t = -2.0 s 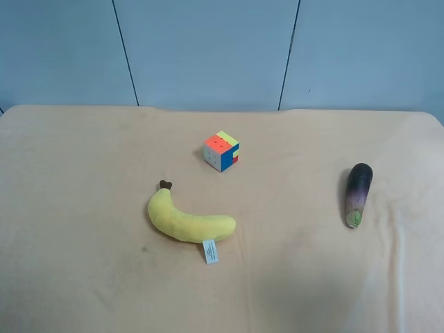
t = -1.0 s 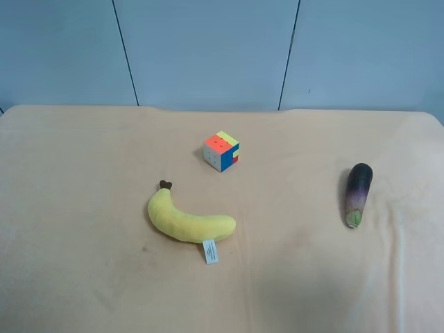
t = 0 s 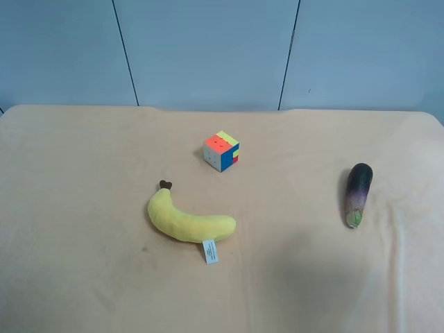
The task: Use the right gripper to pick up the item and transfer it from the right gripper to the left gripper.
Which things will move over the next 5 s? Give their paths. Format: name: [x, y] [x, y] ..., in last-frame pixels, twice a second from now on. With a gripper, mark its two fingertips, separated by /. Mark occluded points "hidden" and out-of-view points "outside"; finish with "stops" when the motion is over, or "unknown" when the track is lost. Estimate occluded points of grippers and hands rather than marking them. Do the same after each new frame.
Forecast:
purple eggplant: [358, 194] [358, 194] [358, 194] [358, 194] [358, 194] [358, 194] [358, 194] [358, 194] [358, 193] [353, 174] [315, 114]
right gripper: outside outside outside [355, 194]/[414, 204] [319, 203]/[372, 211] [316, 214]/[365, 222] [327, 218]/[369, 224] [339, 221]/[372, 227] [348, 223]/[366, 225] [348, 209]/[364, 208] [323, 154]/[336, 150]

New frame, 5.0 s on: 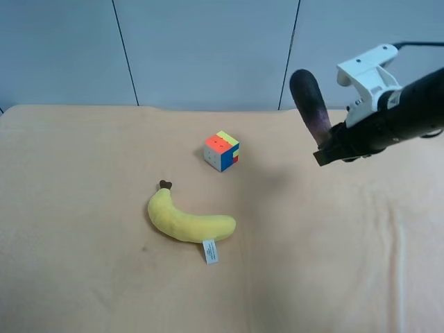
purple eggplant: [312, 109] [237, 79] [237, 100] [247, 133] [243, 131] [240, 131] [234, 129] [225, 124] [220, 119] stops
right gripper: [321, 149]/[333, 145] [273, 118]/[282, 107] [279, 134]/[286, 121] [284, 161]/[289, 149] [279, 159]/[285, 148] [275, 161]/[282, 149] [267, 163]/[275, 152] [255, 164]/[265, 154] [247, 161]/[257, 155] stops

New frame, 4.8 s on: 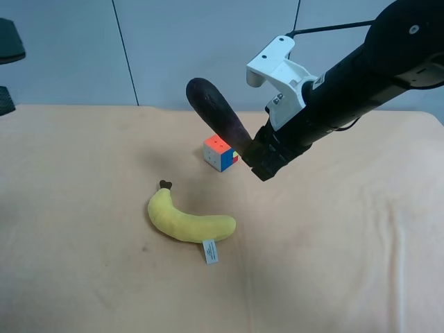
left gripper: [23, 50]/[13, 104] [96, 73]/[63, 111] [114, 72]/[84, 105] [125, 85]/[90, 112] [169, 86]/[128, 106] [212, 89]/[166, 105] [230, 94]/[183, 108] [240, 95]/[194, 107] [246, 99]/[202, 110] [241, 100]/[209, 108] [237, 99]/[213, 105]

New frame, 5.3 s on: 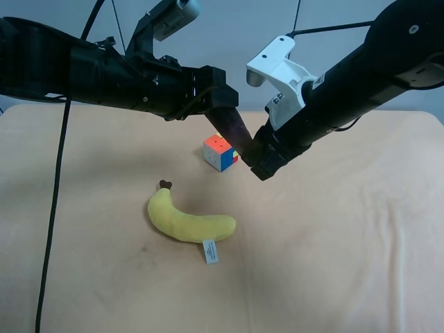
purple eggplant: [225, 119] [225, 119] [224, 118] [225, 120] [226, 121] [227, 122] [228, 123] [191, 129] [130, 139] [77, 154] [88, 179]
left gripper: [237, 99]/[213, 105] [237, 99]/[213, 105] [238, 96]/[214, 102] [239, 99]/[214, 104] [239, 99]/[215, 104] [241, 99]/[216, 104] [241, 100]/[217, 105] [207, 110]/[184, 112] [150, 126]/[128, 123] [101, 146]/[80, 139] [110, 167]/[92, 160]
right gripper: [246, 161]/[256, 155] [245, 161]/[256, 155] [234, 161]/[250, 151] [225, 173]/[256, 146] [304, 166]/[337, 114] outside outside outside outside outside outside

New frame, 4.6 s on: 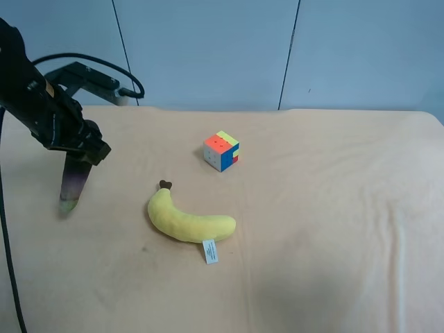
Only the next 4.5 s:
purple eggplant: [79, 164] [91, 183] [98, 199] [95, 203] stops
left gripper: [104, 157]/[84, 149] [112, 169]/[94, 162] [115, 180]/[99, 174] [94, 186]/[76, 177] [53, 185]/[33, 175] outside outside outside outside outside

